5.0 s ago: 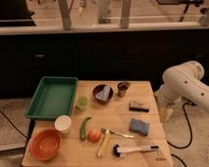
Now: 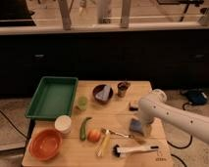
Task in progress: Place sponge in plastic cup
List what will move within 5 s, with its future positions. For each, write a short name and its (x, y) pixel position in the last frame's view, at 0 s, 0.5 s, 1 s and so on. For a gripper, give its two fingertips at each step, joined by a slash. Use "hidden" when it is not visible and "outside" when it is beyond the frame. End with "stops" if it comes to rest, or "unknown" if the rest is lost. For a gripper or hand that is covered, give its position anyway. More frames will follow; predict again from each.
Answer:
robot gripper: (146, 137)/(141, 122) (146, 136)/(141, 122) (146, 136)/(141, 123) (146, 135)/(141, 123) (146, 135)/(142, 124) (146, 135)/(142, 124) (146, 134)/(142, 124) (146, 134)/(142, 125) stops

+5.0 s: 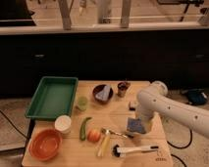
blue sponge: (137, 126) (135, 125) (132, 125) (130, 124) (128, 123) (126, 122) (123, 121) (121, 121) (119, 120) (117, 119) (114, 115)
robot gripper: (146, 132)/(142, 126) (144, 131)/(140, 125) (142, 130)/(138, 124) (139, 129)/(135, 123) (137, 128)/(133, 121) (135, 126)/(131, 120) (133, 125)/(129, 119) (131, 124)/(126, 118) (129, 123)/(124, 117) (126, 122)/(122, 116) (123, 118)/(119, 112)

